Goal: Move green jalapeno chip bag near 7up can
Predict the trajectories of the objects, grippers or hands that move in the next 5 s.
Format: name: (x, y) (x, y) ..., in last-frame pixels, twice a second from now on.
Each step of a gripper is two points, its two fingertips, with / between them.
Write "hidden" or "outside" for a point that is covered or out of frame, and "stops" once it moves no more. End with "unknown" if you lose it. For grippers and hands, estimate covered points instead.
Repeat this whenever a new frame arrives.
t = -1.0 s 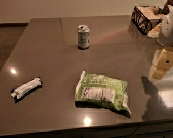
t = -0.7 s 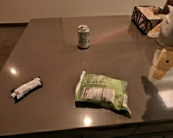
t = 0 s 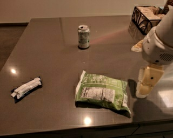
green jalapeno chip bag: (102, 92) (102, 92) (102, 92) (102, 92) (104, 93) (106, 78) (109, 61) (110, 49) (106, 46) (105, 47) (105, 51)
robot gripper: (140, 96)/(132, 49) (129, 109)/(119, 62) (117, 112)/(110, 71) (109, 109)/(105, 77) (108, 99)/(106, 81) (110, 83)/(109, 70) (112, 64)/(112, 55) (111, 51)/(112, 43) (106, 48)/(109, 40) (104, 48)/(108, 40) (102, 51)/(110, 40)

